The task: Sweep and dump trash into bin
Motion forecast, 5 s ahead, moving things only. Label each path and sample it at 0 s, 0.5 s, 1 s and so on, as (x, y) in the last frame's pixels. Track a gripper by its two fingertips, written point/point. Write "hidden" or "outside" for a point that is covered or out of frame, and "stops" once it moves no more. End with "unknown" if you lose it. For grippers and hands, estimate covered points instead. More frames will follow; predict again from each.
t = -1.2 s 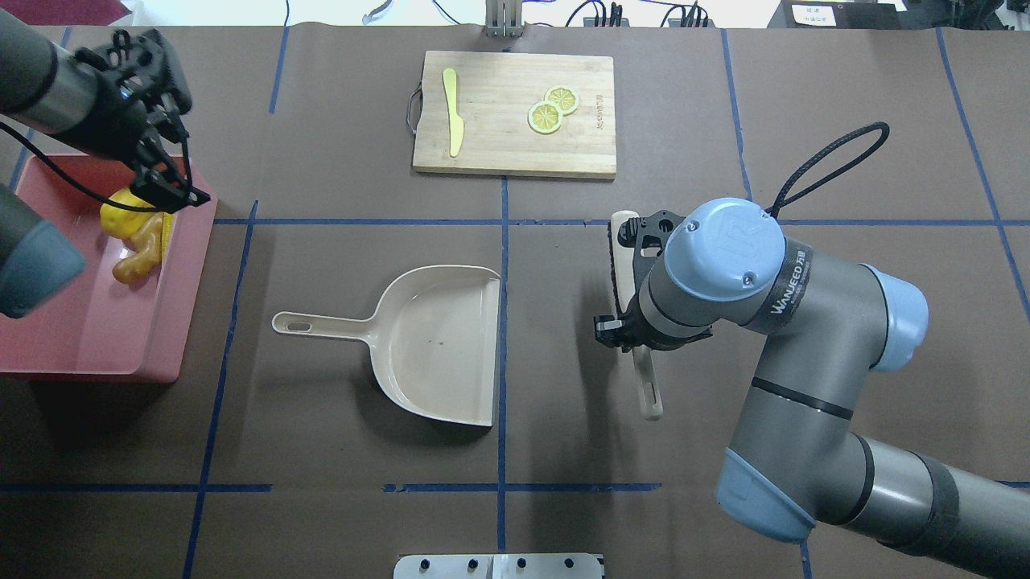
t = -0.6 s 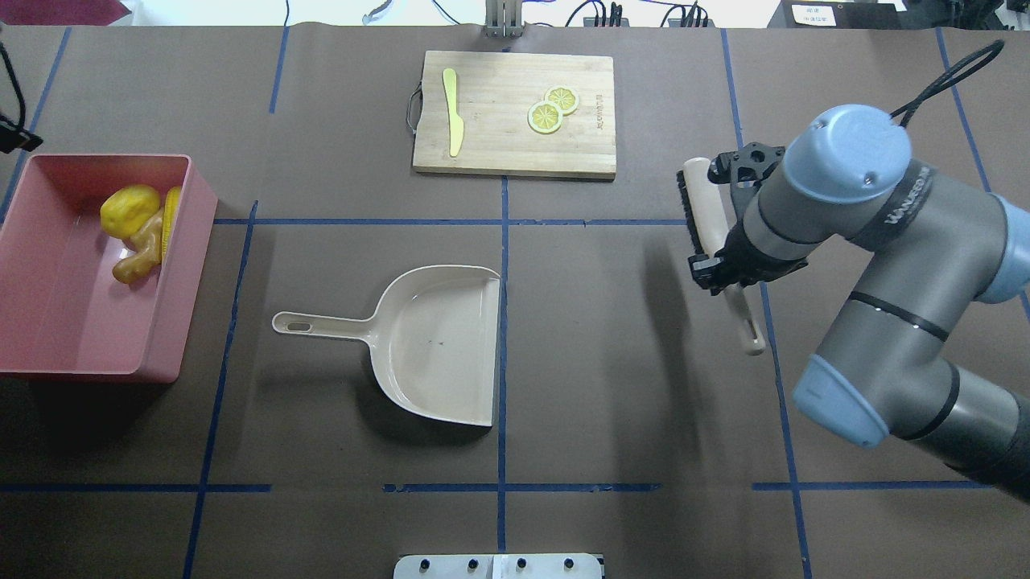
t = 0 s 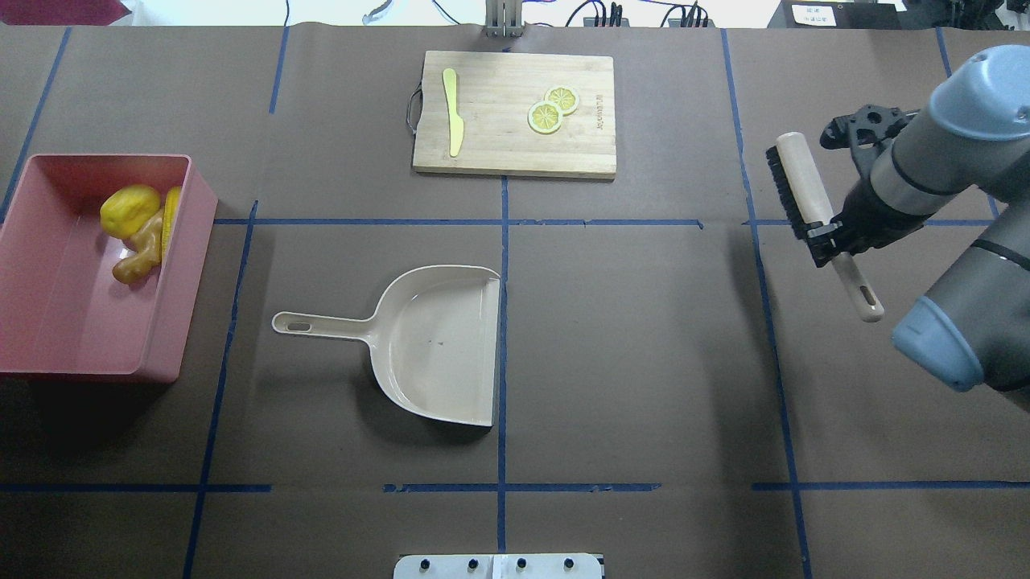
white hand brush with black bristles: (819, 217) (899, 242) (975, 267) (999, 292) (1010, 307) (998, 316) (983, 323) (976, 326) stops
robot's right gripper: (854, 261)/(872, 258) (935, 276)/(953, 272) (976, 311)/(993, 306) (1006, 342)/(1024, 339) (1005, 346)/(1022, 346) (986, 358)/(1003, 358) (972, 364)/(990, 365) (963, 363)/(999, 363) (975, 337)/outside outside outside

